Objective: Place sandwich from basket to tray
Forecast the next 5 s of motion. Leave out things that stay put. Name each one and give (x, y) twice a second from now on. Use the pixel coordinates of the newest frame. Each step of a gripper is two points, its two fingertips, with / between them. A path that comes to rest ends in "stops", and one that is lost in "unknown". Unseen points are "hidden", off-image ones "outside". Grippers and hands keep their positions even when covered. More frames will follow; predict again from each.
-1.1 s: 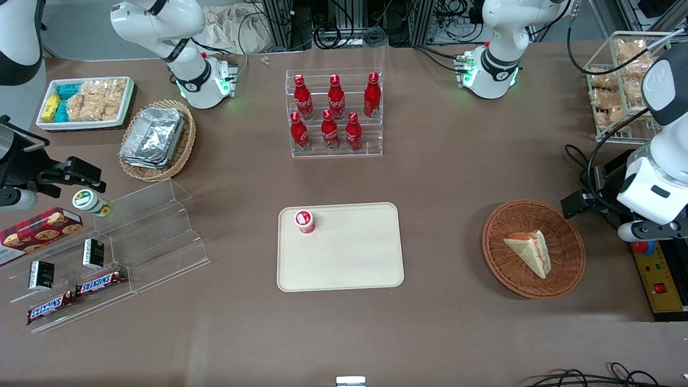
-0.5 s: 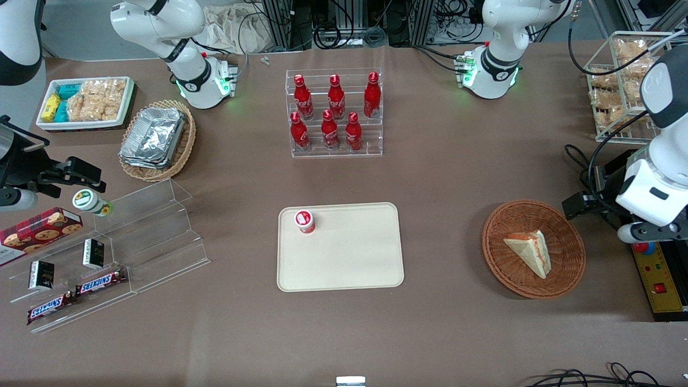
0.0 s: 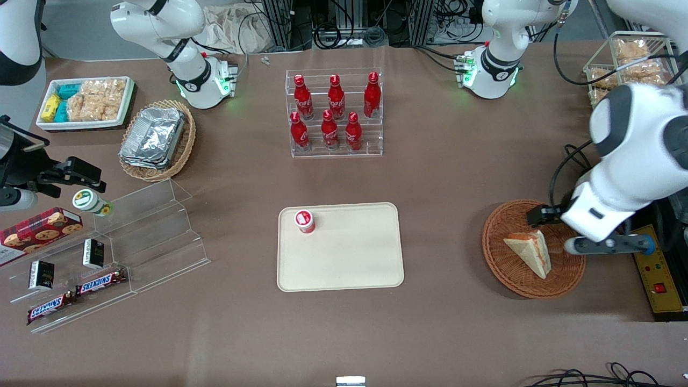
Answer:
wrapped triangular sandwich: (531, 252) (531, 252) (531, 252) (531, 252) (531, 252) (531, 252) (533, 245) (535, 238) (479, 228) (426, 228) (386, 234)
gripper: (532, 227)/(572, 225) (521, 233)/(557, 230) (531, 239)/(562, 232) (519, 243)/(546, 232) (521, 246)/(546, 234) (527, 247)/(539, 239) (538, 244)/(542, 242) (537, 231)/(541, 229) (482, 219)/(487, 218) (422, 215)/(427, 214) (378, 220)/(382, 220)

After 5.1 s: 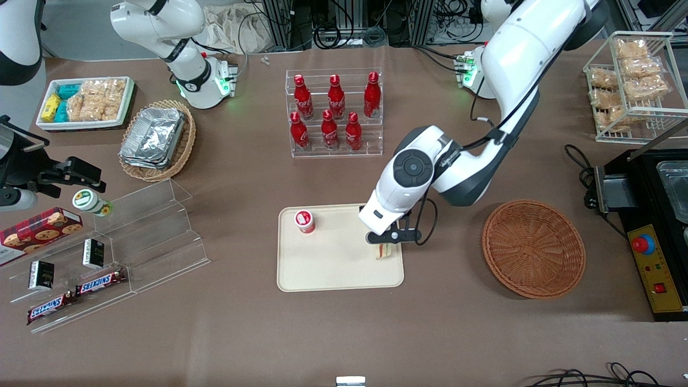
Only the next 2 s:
gripper: (378, 222)/(382, 221) (383, 232)/(387, 231) (383, 236)/(406, 233) (429, 224)/(465, 220) (515, 207)/(558, 206)

